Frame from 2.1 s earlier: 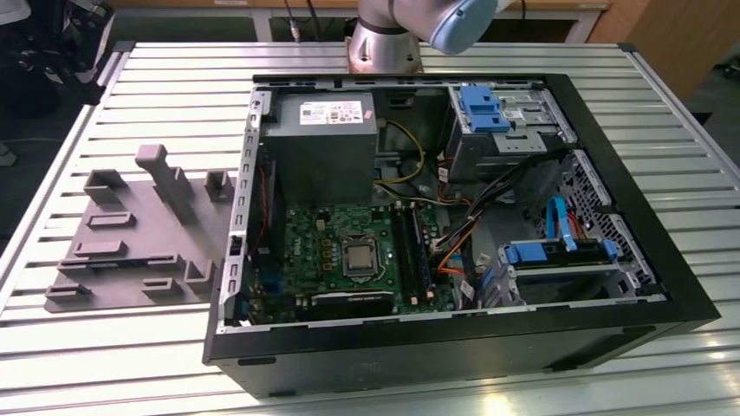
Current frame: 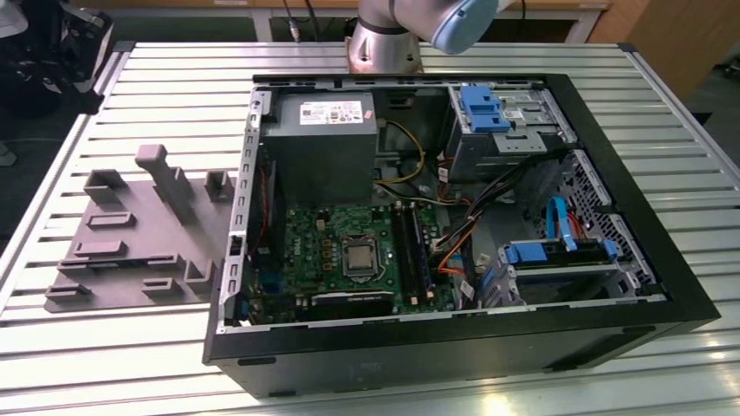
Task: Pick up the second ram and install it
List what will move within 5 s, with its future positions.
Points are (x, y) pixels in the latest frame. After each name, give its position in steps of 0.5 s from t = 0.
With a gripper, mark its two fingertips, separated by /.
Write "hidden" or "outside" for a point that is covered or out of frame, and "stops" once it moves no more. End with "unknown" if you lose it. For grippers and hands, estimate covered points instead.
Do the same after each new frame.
gripper: (93, 116)/(92, 116) (93, 118)/(92, 118) (92, 121)/(92, 121) (92, 125)/(92, 125) (92, 130)/(91, 130) (92, 136)/(91, 136) (92, 141)/(91, 141) (92, 147)/(91, 147) (92, 153)/(91, 153) (92, 157)/(92, 157) (93, 162)/(92, 162)

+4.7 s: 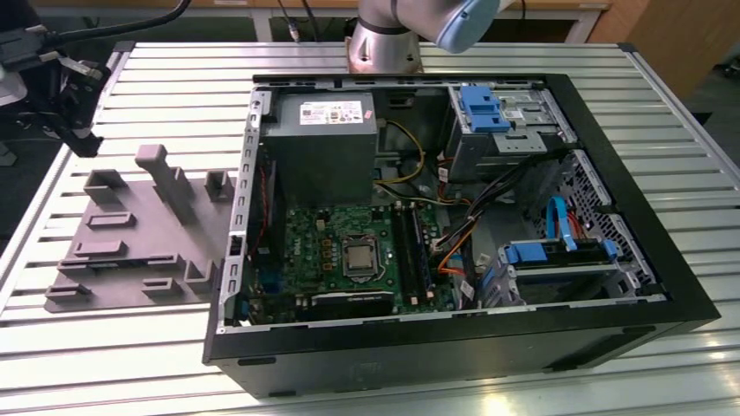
gripper: (93, 159)/(92, 159) (93, 163)/(92, 163) (93, 167)/(92, 167) (93, 170)/(92, 170) (93, 173)/(92, 173) (94, 176)/(93, 176) (94, 180)/(94, 180) (94, 183)/(94, 183) (94, 186)/(94, 186) stops

